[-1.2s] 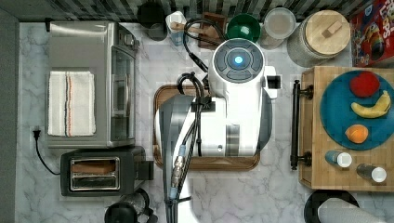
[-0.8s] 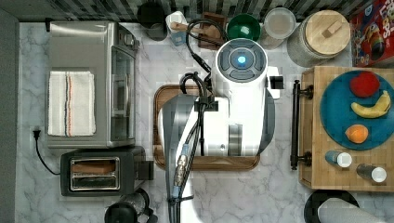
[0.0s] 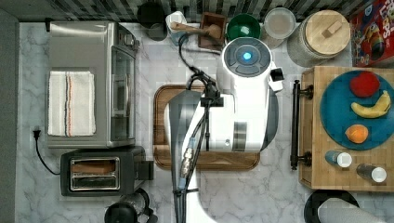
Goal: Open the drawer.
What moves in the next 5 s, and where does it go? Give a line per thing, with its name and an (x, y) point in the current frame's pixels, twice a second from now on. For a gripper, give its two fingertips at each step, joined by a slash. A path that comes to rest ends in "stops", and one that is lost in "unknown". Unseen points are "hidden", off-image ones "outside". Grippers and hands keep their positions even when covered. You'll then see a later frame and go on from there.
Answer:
gripper: (248, 113)/(220, 99) (275, 105)/(245, 99) (302, 96)/(272, 92) (308, 134)/(278, 127) (305, 135)/(274, 128) (296, 134)/(266, 129) (289, 134)/(259, 129) (289, 135)/(259, 132) (297, 113)/(266, 111) (311, 115)/(284, 114) (307, 122)/(281, 120)

